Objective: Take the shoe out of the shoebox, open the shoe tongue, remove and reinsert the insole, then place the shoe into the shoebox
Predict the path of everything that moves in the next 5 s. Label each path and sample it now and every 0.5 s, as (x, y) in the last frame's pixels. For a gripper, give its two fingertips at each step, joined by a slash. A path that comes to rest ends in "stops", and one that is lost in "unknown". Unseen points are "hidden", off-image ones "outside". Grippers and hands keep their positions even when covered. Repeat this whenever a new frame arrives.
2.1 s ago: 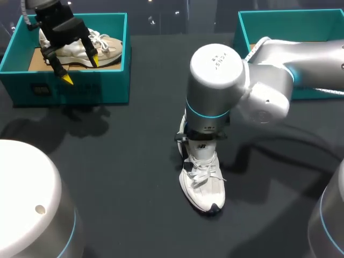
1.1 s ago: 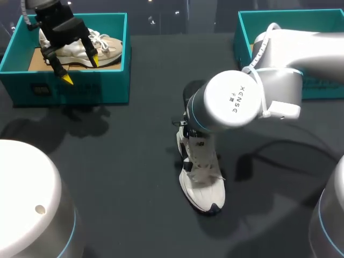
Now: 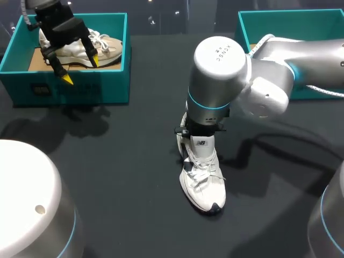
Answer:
robot's right gripper: (195, 146)/(195, 146) (191, 131)/(191, 131) (190, 121)/(190, 121) (192, 136)/(192, 136) (194, 141)/(194, 141) (196, 144)/(196, 144) (194, 136)/(194, 136) (188, 122)/(188, 122) (187, 126)/(187, 126) (192, 137)/(192, 137) (195, 136)/(195, 136)

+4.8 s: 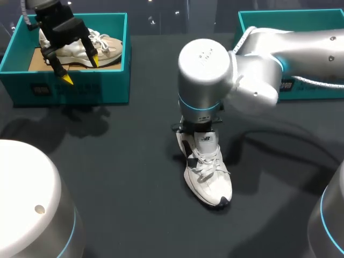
robot's right gripper: (194, 138)/(194, 138) (193, 130)/(193, 130) (190, 120)/(190, 120) (191, 131)/(191, 131) (198, 140)/(198, 140) (198, 139)/(198, 139) (197, 129)/(197, 129) (188, 122)/(188, 122) (189, 131)/(189, 131) (193, 136)/(193, 136) (200, 134)/(200, 134)

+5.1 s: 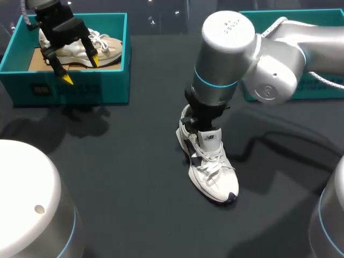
robot's right gripper: (200, 133)/(200, 133) (197, 136)/(197, 136) (199, 136)/(200, 135) (190, 143)/(209, 133) (188, 146)/(213, 134) (193, 147)/(219, 135) (192, 149)/(219, 138) (193, 150)/(222, 140) (198, 149)/(227, 140) (202, 149)/(230, 141) (206, 154)/(235, 146)

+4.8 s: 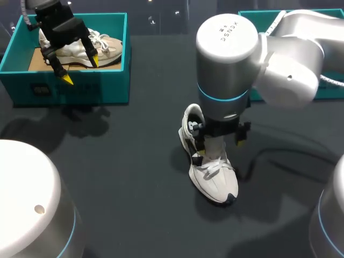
robot's right gripper: (204, 152)/(233, 144) (207, 156)/(231, 150) (211, 154)/(223, 150) (204, 141)/(214, 137) (203, 135)/(211, 132) (207, 141)/(217, 138) (207, 148)/(218, 145) (201, 143)/(211, 141) (208, 145)/(219, 142) (209, 155)/(220, 153) (206, 152)/(216, 150)

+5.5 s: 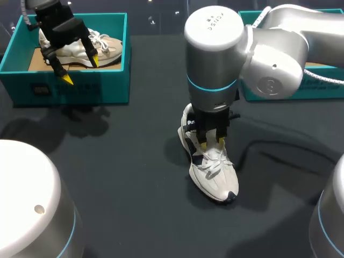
robot's right gripper: (205, 145)/(215, 142) (203, 143)/(212, 141) (205, 141)/(212, 139) (205, 142)/(210, 140) (209, 141)/(215, 139) (213, 144)/(219, 142) (202, 139)/(208, 137) (199, 125)/(208, 118) (200, 133)/(212, 114) (196, 123)/(204, 96) (200, 116)/(194, 89)

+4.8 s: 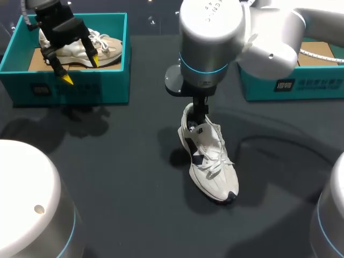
white and navy sneaker: (207, 154) (207, 154) (207, 154) (207, 153) (207, 153) (206, 150) (212, 132) (225, 104) (238, 76) (246, 64) (288, 39)
robot's right gripper: (198, 116)/(198, 88) (201, 115)/(193, 90) (197, 114)/(190, 95) (195, 115)/(191, 103) (196, 121)/(192, 107) (193, 118)/(192, 113) (199, 99)/(198, 94) (205, 86)/(204, 80) (227, 45)/(227, 40) (238, 29)/(238, 24) (284, 5)/outside

